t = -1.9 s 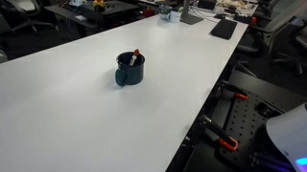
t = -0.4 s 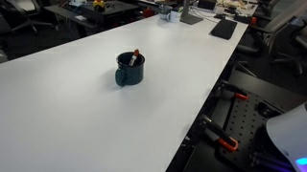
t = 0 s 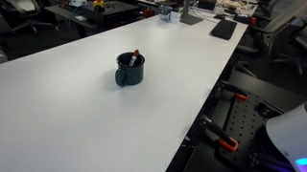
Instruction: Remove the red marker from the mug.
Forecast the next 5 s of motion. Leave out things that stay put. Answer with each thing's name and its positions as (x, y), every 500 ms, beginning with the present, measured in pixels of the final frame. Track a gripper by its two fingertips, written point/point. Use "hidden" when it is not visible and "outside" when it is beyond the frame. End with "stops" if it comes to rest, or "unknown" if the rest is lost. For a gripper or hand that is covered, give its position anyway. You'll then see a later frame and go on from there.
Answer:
gripper: outside outside outside/(118, 0) (146, 19)/(127, 30) (129, 24)/(108, 33) (130, 30)/(107, 38) (131, 32)/(107, 40) (134, 53)/(110, 58) (130, 61)/(113, 62) (132, 63)/(115, 64) (132, 60)/(110, 62)

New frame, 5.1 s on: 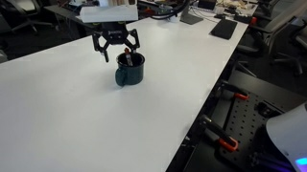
gripper: (132, 59)/(109, 61) (132, 45)/(106, 47) (132, 45)/(107, 48) (130, 51)/(114, 53) (129, 53)/(117, 55) (130, 55)/(119, 56) (130, 54)/(120, 55) (130, 53)/(121, 55) (135, 55)/(126, 57) (143, 61)/(134, 64) (139, 60)/(130, 62)

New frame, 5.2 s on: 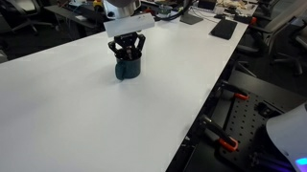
red-capped marker: (130, 59) (130, 58) (129, 53) (127, 48) (131, 38) (137, 31) (142, 37) (143, 47) (143, 50) stops
gripper: (136, 60)/(129, 62) (132, 61)/(128, 63) (132, 62)/(128, 63) (129, 55)/(125, 56) (133, 42)/(128, 42) (141, 34)/(136, 34) (145, 43)/(141, 43) (145, 52)/(142, 52) (146, 54)/(141, 53) stops

